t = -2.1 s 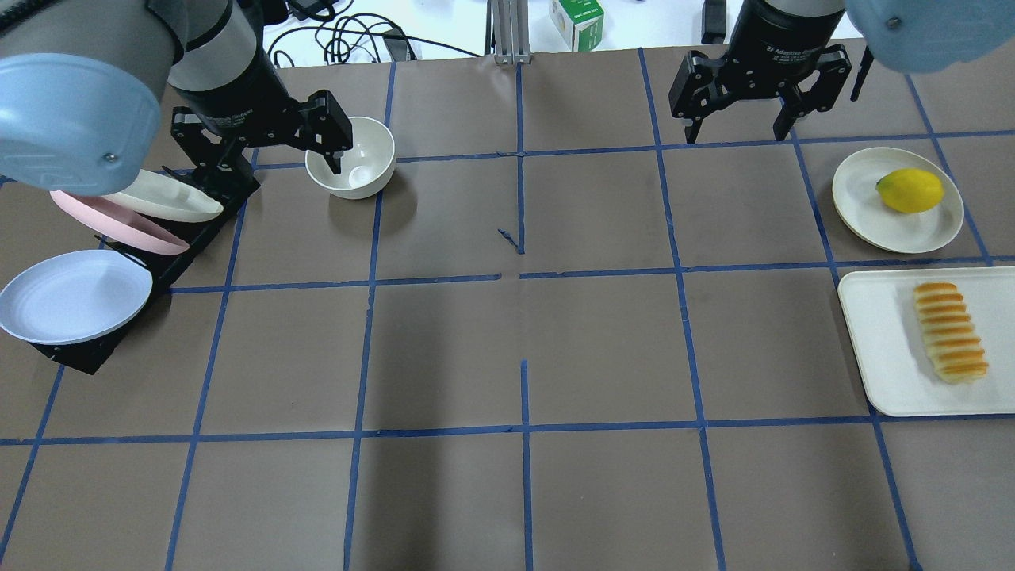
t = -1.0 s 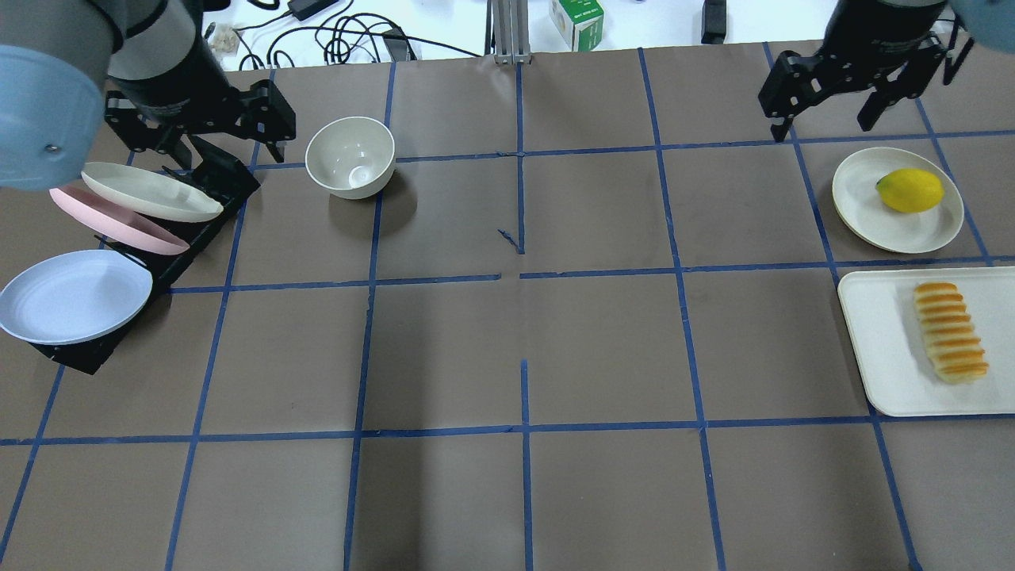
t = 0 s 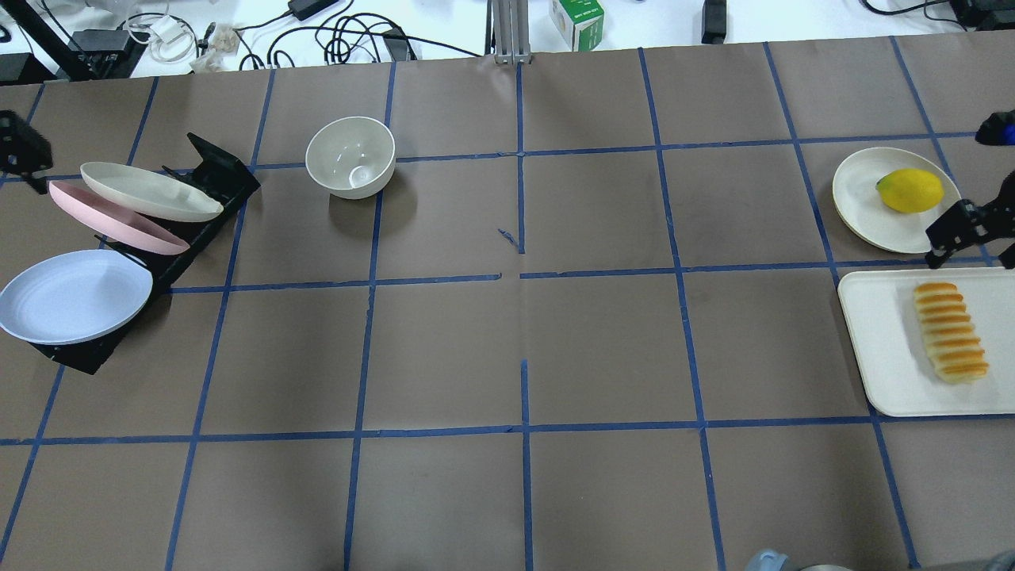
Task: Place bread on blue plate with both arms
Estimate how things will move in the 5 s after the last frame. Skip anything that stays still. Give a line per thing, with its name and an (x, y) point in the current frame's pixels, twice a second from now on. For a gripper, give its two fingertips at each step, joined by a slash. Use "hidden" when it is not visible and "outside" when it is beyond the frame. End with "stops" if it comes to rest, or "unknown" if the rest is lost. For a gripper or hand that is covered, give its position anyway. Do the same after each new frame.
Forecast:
blue plate: (75, 297) (75, 297) (75, 297) (75, 297) (75, 297) (67, 298) (54, 300) (55, 302) (44, 309) (25, 316) (39, 311)
ridged bread loaf: (950, 332) (950, 332) (950, 332) (951, 332) (951, 332) (958, 325) (965, 316) (966, 313) (966, 312) stops
robot's left gripper: outside/(32, 189) outside outside outside outside/(9, 322) outside/(1, 338) outside outside outside outside outside
robot's right gripper: (931, 263)/(1000, 264) (916, 315)/(982, 313) (924, 337)/(989, 336) (918, 345)/(981, 345) (928, 350)/(965, 349) (947, 341)/(960, 341) (955, 332)/(967, 332) (956, 331)/(966, 331) stops

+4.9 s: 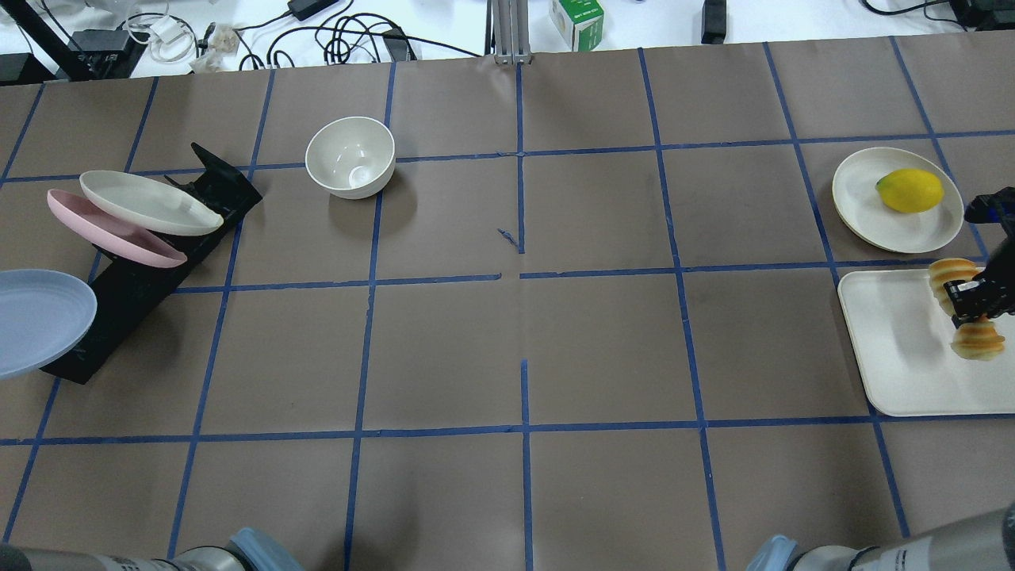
blue plate: (22, 324) (78, 281) (239, 208) (394, 186) (485, 219) (506, 255) (512, 268) stops
ridged bread loaf: (967, 309) (969, 295) (948, 263) (923, 226) (881, 199) (814, 192) (732, 205) (630, 226) (556, 253) (533, 281) (535, 274)
robot's left gripper: outside outside (143, 238)/(143, 238) (356, 219)/(356, 219) (456, 275)/(456, 275) (472, 297)/(472, 297) (456, 299)/(485, 262) (410, 251)/(460, 204) (327, 236)/(400, 197) (247, 215)/(331, 197) (239, 162)/(326, 147)
robot's right gripper: (957, 326)/(967, 326) (960, 313)/(971, 313) (953, 292)/(964, 293) (905, 236)/(915, 236) (880, 215)/(890, 216) (800, 206)/(810, 207) (734, 219)/(743, 220) (614, 235)/(623, 236) (527, 271)/(535, 272) (520, 301)/(527, 301) (504, 260)/(547, 264)

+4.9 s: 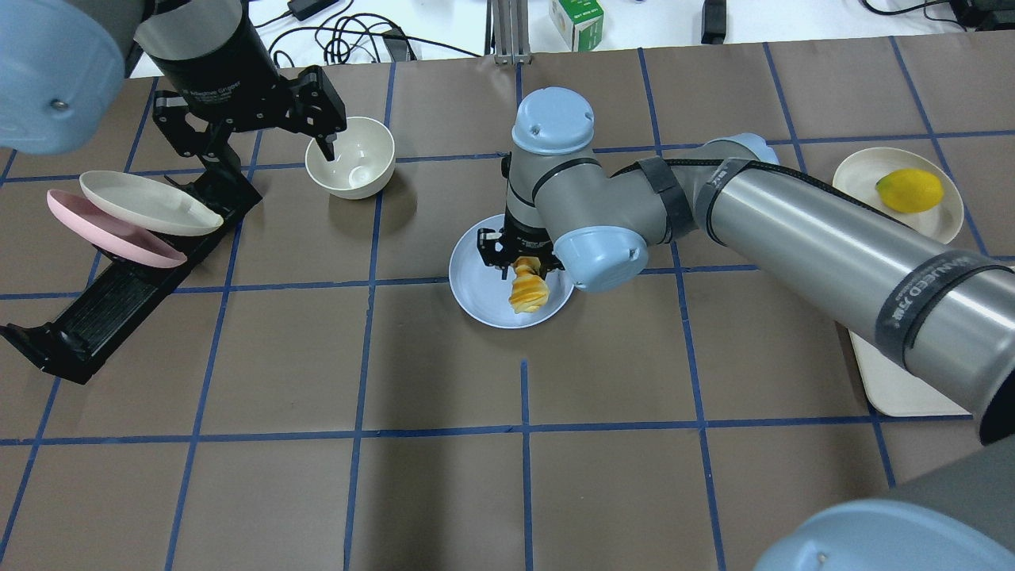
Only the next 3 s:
robot's right gripper: (505, 274)/(540, 276) (517, 240)/(576, 247) (624, 193)/(693, 196) (689, 141)/(772, 143) (701, 137)/(783, 137) (696, 145)/(778, 143) (691, 146)/(771, 145)

